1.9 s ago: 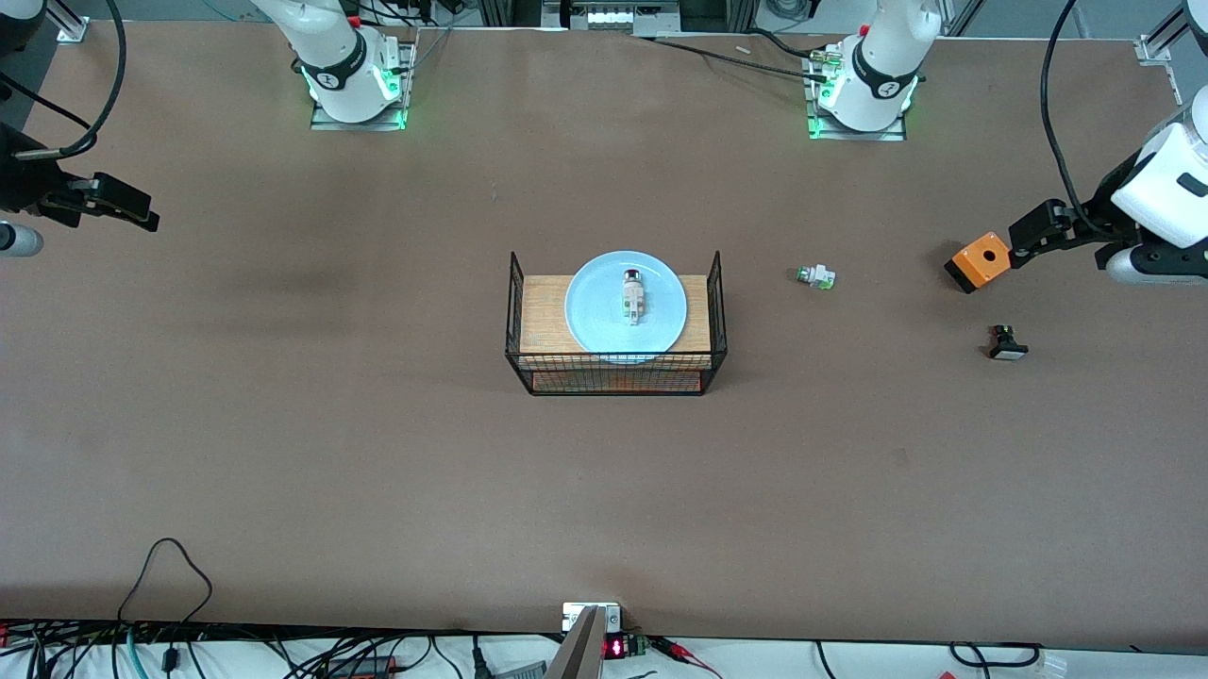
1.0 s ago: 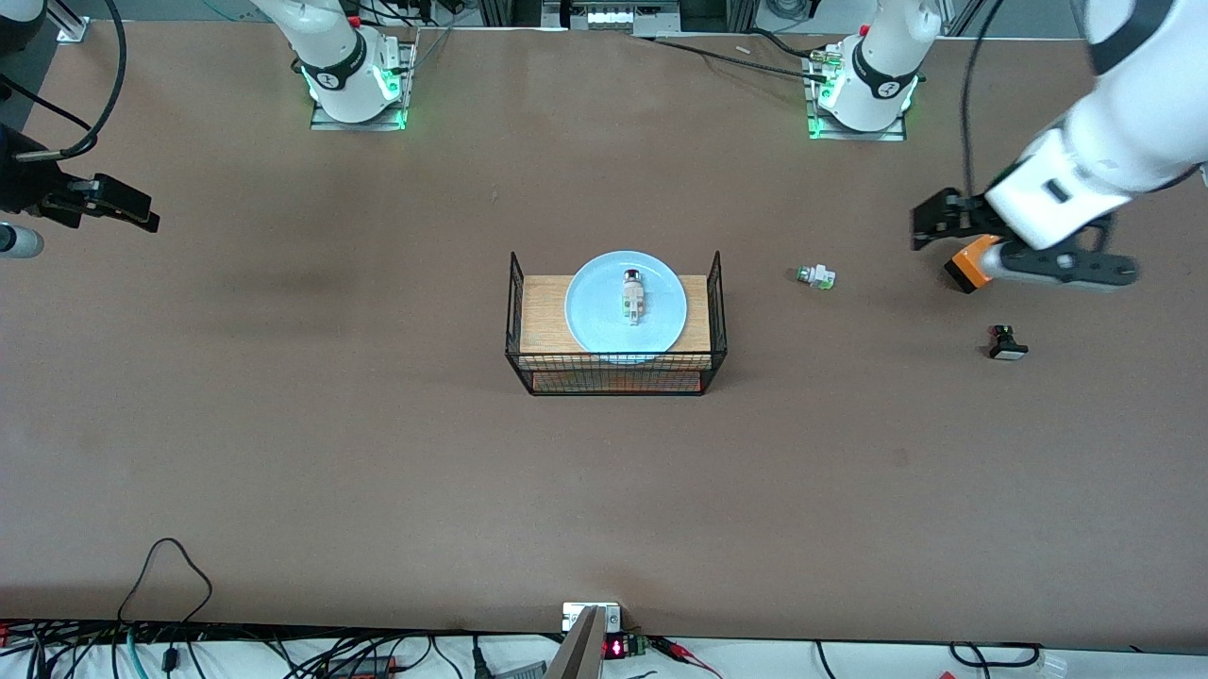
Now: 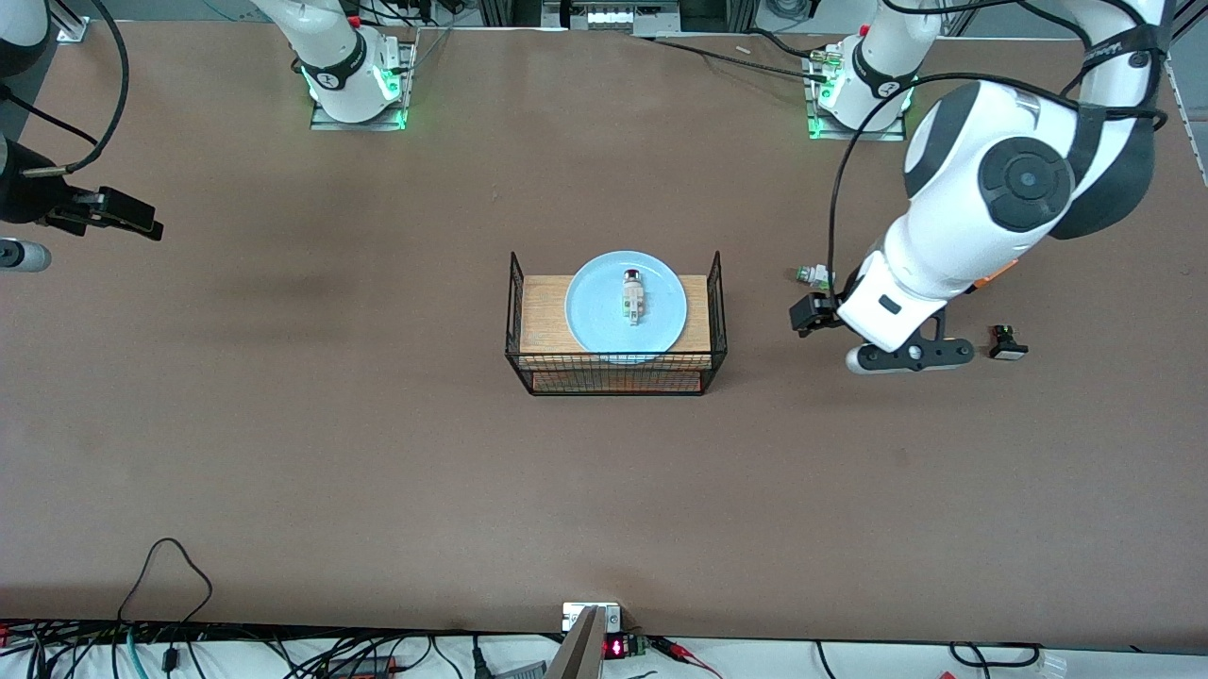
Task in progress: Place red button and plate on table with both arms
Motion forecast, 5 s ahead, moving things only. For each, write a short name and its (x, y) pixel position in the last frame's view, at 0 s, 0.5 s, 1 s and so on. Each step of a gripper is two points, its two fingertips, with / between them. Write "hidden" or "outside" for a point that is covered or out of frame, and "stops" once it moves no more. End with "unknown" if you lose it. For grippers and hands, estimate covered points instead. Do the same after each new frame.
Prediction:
red button with white body: (632, 296) (632, 296) (632, 296) hidden hidden hidden hidden hidden (797, 326) (900, 340) (987, 355)
robot's left gripper: (801, 330)/(865, 326) (719, 305)/(782, 298) (652, 283)/(712, 278) (611, 294)/(668, 288) (611, 303)/(666, 296) (617, 300)/(644, 296) (614, 300)/(634, 296) (672, 309)/(694, 302) (815, 324)/(840, 316) (954, 333)/(980, 328) (971, 352)/(995, 349)
robot's right gripper: (87, 229)/(157, 234) (83, 230)/(153, 235) (92, 246)/(160, 252) (86, 248)/(155, 254) (107, 243)/(171, 264) (146, 242)/(208, 265) (192, 233)/(245, 268) (233, 226)/(282, 267) (308, 228)/(350, 278) (388, 235)/(437, 278) (447, 250)/(490, 295)

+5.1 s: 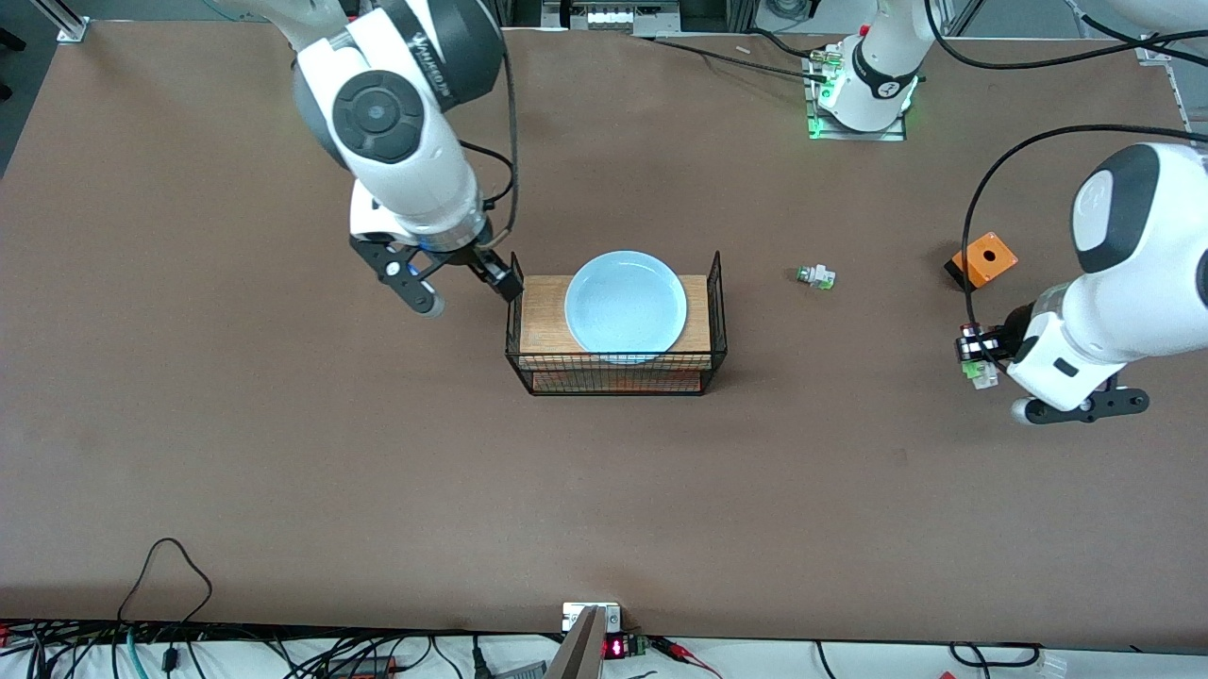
red button with white body: (976, 358) (971, 360) (928, 354) (910, 345) (891, 336) stops
light blue plate: (625, 306) (625, 306) (625, 306) (625, 306) (626, 306) (629, 306) (612, 300) (583, 288) (551, 278) (476, 290) (400, 303)
robot's left gripper: (962, 355)/(986, 352) (958, 358)/(981, 354) (919, 351)/(939, 350) (901, 342)/(920, 342) (880, 335)/(897, 335) (889, 334)/(918, 336) (944, 327)/(1001, 331) (994, 301)/(1065, 307) (1002, 275)/(1084, 285) (994, 275)/(1071, 284) (993, 267)/(1070, 272)
robot's right gripper: (459, 248)/(503, 291) (532, 238)/(573, 280) (554, 266)/(592, 306) (556, 277)/(589, 311) (564, 287)/(582, 305) (575, 289)/(579, 293) (556, 268)/(558, 270) (531, 245)/(532, 246) (498, 227)/(499, 228) (435, 225)/(436, 226) (306, 271)/(308, 271)

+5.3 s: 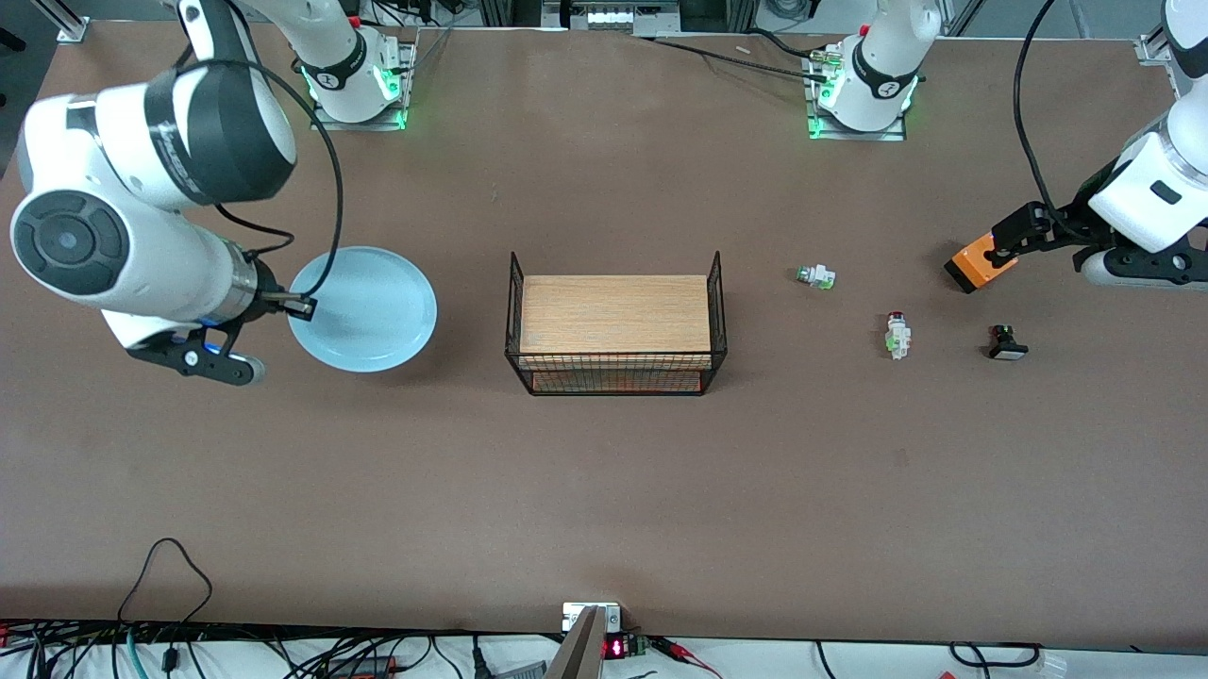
light blue plate: (362, 309) (344, 343) (325, 376) (314, 392) (304, 402) (300, 409) stops
robot's left gripper: (996, 261)/(1072, 265) (1002, 260)/(1079, 264) (1002, 261)/(1079, 264) (1009, 262)/(1085, 264) (1009, 262)/(1085, 265) (1007, 264)/(1082, 267) (1006, 271)/(1080, 273) (1059, 254)/(1142, 254) (1017, 269)/(1095, 272) (1000, 273)/(1076, 278) (1006, 276)/(1082, 281)
robot's right gripper: (288, 304)/(289, 305) (253, 353)/(255, 353) (252, 387)/(254, 387) (254, 399)/(255, 399) (232, 399)/(233, 399) (241, 405)/(243, 405) (242, 405)/(255, 408) (228, 402)/(270, 407) (241, 398)/(292, 402) (186, 371)/(245, 376) (120, 306)/(187, 314)

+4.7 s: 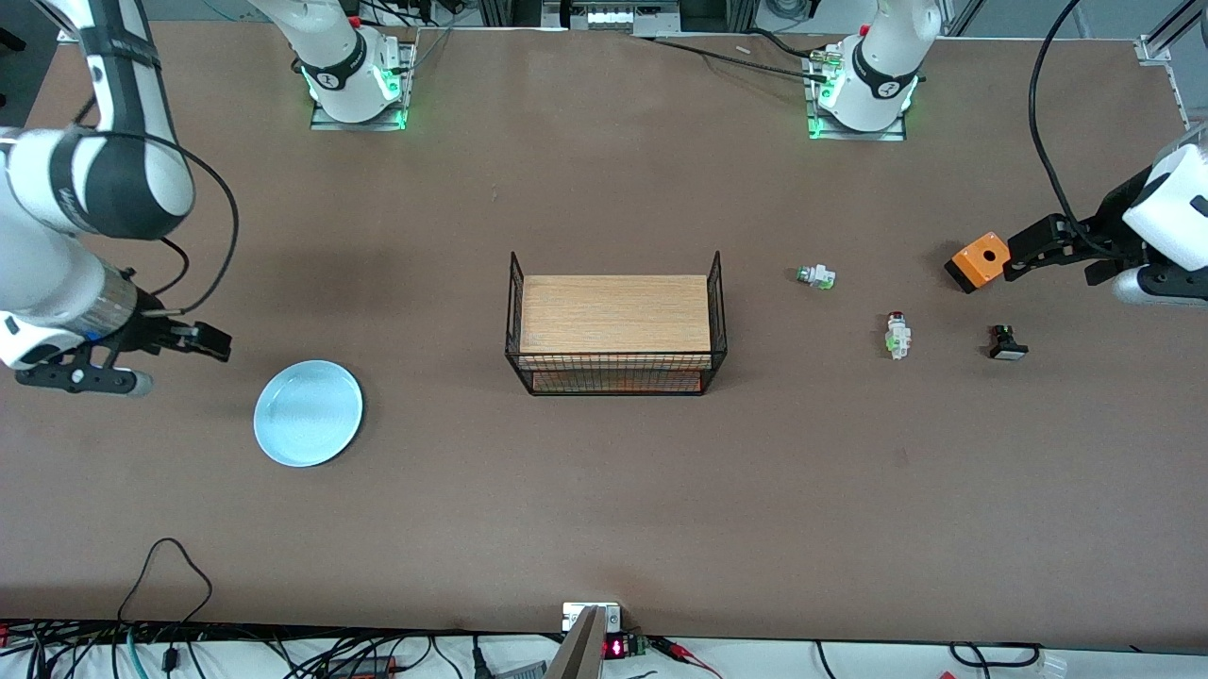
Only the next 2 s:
robot's right gripper: (160, 349)/(223, 355) (91, 265)/(163, 274) (63, 218)/(141, 217) (66, 201)/(144, 200) (74, 189)/(152, 188)

